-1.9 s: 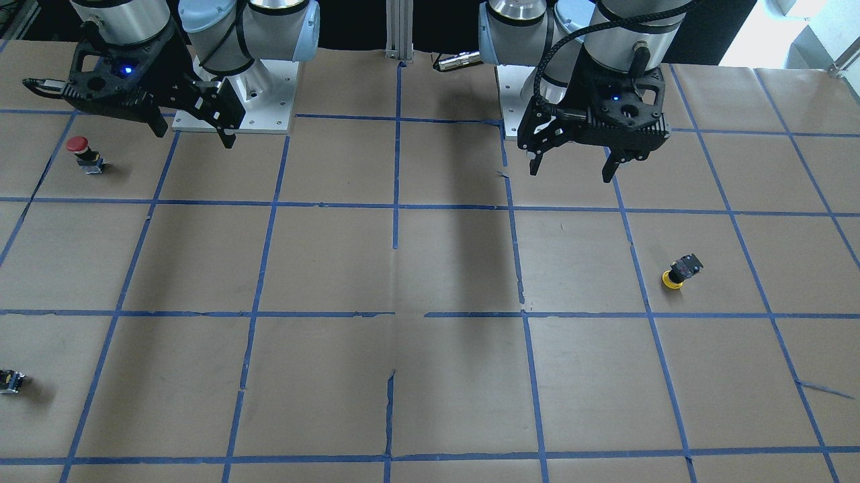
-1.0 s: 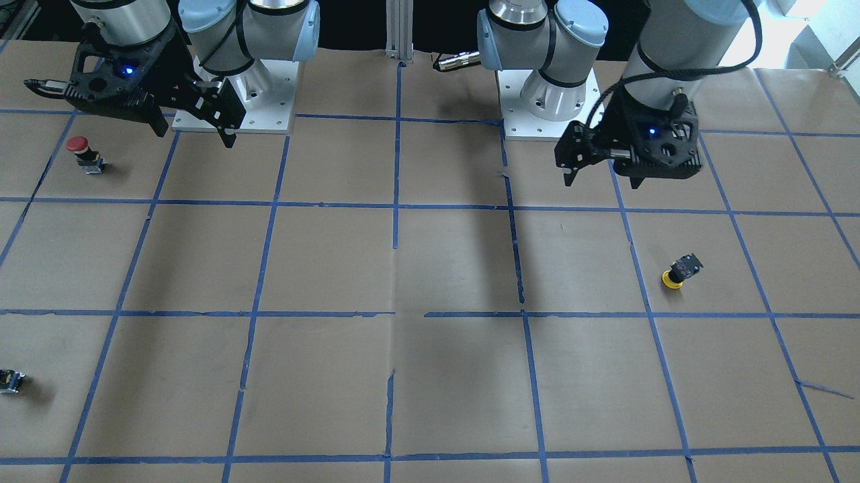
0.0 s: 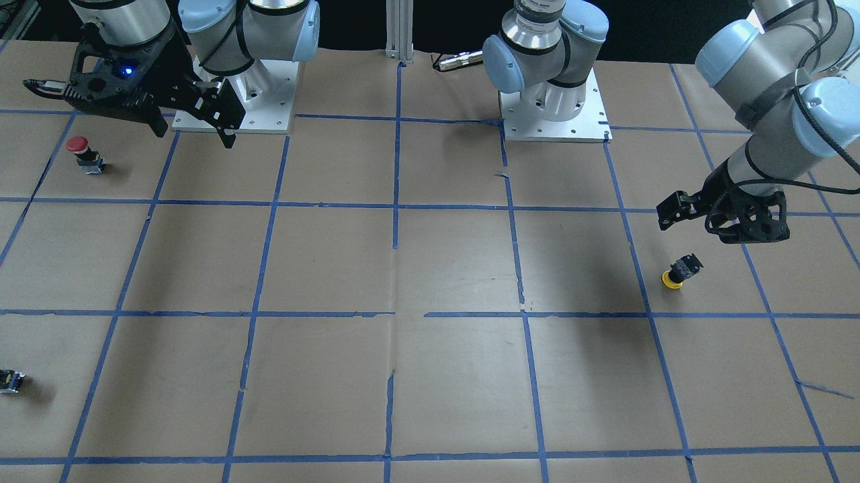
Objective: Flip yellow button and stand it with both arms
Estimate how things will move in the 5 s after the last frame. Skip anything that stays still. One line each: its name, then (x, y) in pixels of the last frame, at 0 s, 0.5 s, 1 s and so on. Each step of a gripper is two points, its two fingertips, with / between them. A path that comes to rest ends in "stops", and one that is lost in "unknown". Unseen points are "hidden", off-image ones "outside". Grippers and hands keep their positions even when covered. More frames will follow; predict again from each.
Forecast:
yellow push button: (681, 271) (681, 271) (681, 271) (681, 271) (680, 271) (643, 263) (582, 249) (520, 235) (475, 227) (431, 219) (382, 203)
robot's left gripper: (713, 233)/(667, 235) (710, 250)/(668, 253) (705, 261)/(667, 264) (702, 264)/(672, 266) (697, 266)/(681, 266) (666, 262)/(652, 261) (599, 242)/(590, 238) (539, 234)/(533, 225) (490, 233)/(488, 219) (446, 226)/(448, 211) (389, 211)/(392, 193)
robot's right gripper: (228, 143)/(166, 132) (228, 142)/(166, 132) (228, 142)/(166, 132) (227, 142)/(165, 131) (227, 142)/(166, 131) (228, 143)/(166, 132) (227, 154)/(166, 143) (230, 169)/(179, 158) (264, 168)/(230, 157) (279, 171)/(263, 156) (291, 175)/(278, 159)

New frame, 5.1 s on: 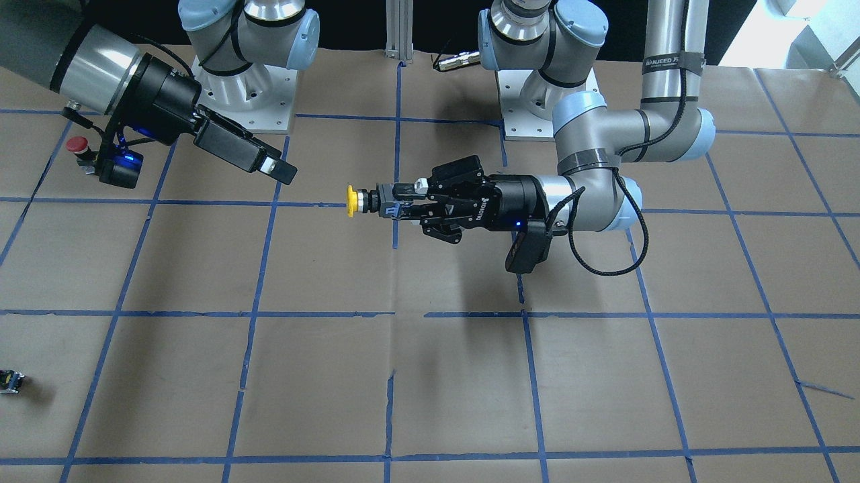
yellow push button: (376, 201) (358, 189) (339, 178) (325, 169) (325, 169) (324, 171) (322, 173) (252, 193) (168, 210) (92, 219) (60, 231)
robot's left gripper: (384, 210)/(387, 192) (355, 196)/(357, 177) (340, 186)/(344, 167) (336, 183)/(340, 163) (336, 183)/(339, 163) (336, 183)/(340, 163) (344, 200)/(353, 148) (354, 225)/(344, 177) (409, 272)/(371, 237) (489, 288)/(436, 268) (551, 259)/(492, 250)
robot's right gripper: (291, 175)/(279, 159) (298, 172)/(290, 159) (302, 184)/(296, 165) (304, 182)/(299, 164) (305, 175)/(301, 160) (308, 173)/(305, 164) (296, 178)/(293, 169) (229, 198)/(222, 190) (168, 202)/(148, 199) (86, 213)/(60, 215) (43, 234)/(16, 239)

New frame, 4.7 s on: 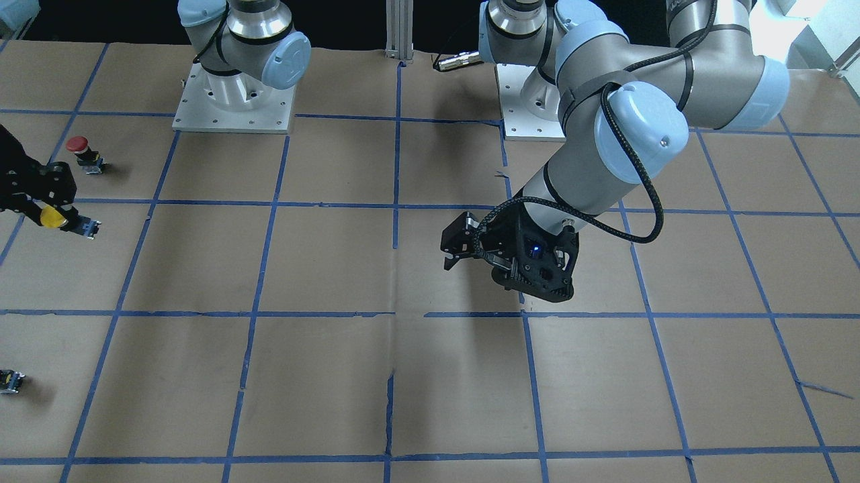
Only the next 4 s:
yellow push button: (70, 221) (55, 235) (42, 249) (44, 254) (47, 257) stops
robot's left gripper: (512, 280)/(457, 263) (560, 246)/(499, 238) (581, 197)/(517, 190) (590, 178)/(525, 172) (595, 172)/(528, 166) (597, 173)/(531, 167) (597, 172)/(532, 167) stops
robot's right gripper: (64, 221)/(38, 224) (43, 237)/(17, 242) (47, 246)/(21, 252) (49, 251)/(24, 256) (51, 252)/(26, 257) (54, 248)/(20, 255) (57, 239)/(2, 249) (63, 206)/(7, 211) (124, 147)/(65, 142)

